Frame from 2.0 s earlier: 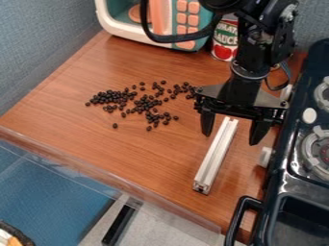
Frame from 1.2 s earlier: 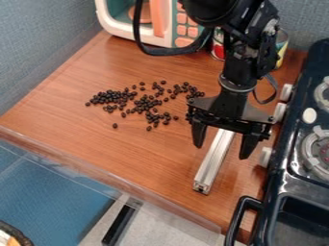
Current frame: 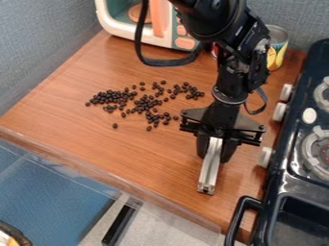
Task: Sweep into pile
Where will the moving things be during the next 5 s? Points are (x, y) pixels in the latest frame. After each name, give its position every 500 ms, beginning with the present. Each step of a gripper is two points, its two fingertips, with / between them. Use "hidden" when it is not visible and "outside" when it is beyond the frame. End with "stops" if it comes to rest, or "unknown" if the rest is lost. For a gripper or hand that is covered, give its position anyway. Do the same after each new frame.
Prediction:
silver metal bar: (213, 155) (244, 108) (250, 73) (236, 98) (235, 99) (218, 96) (190, 91) (161, 93) (127, 99) (123, 91) (156, 61)
black beans: (144, 103) (144, 103) (144, 103) (144, 103) (144, 103) (142, 103) (138, 103) (132, 105) (115, 110) stops
black robot gripper: (203, 158)/(224, 163) (232, 117)/(257, 118) (239, 84)/(262, 82) (227, 105)/(247, 103) (226, 106)/(245, 104) (209, 103)/(228, 100) (181, 99)/(200, 95) (153, 100)/(171, 95) (121, 107)/(139, 100) (115, 99)/(134, 92) (150, 72)/(168, 63)

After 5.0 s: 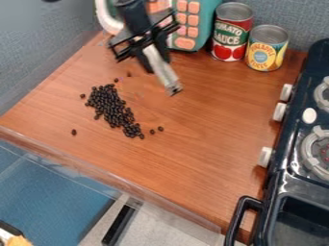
silver metal bar: (156, 61) (200, 87) (194, 109) (171, 113) (151, 114) (132, 114) (133, 99) (157, 71) (152, 74) (143, 76) (130, 87)
black beans: (114, 110) (114, 110) (114, 110) (114, 110) (112, 111) (109, 111) stops
black robot gripper: (150, 72)/(168, 63) (191, 97)/(211, 91) (184, 117)/(204, 112) (162, 121)/(182, 116) (142, 122)/(162, 117) (122, 122)/(143, 117) (124, 108)/(144, 103) (150, 81)/(168, 74) (147, 82)/(162, 75) (139, 84)/(153, 76) (125, 95)/(140, 86)

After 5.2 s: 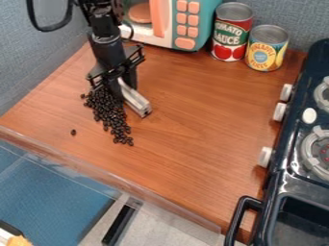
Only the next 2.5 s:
silver metal bar: (124, 91) (125, 86) (152, 76) (218, 82) (234, 97) (237, 108)
black robot gripper: (119, 99)/(135, 90) (120, 96)/(135, 86) (146, 86)/(162, 75) (211, 88)/(228, 82) (225, 103)/(244, 101) (227, 115)/(248, 116)

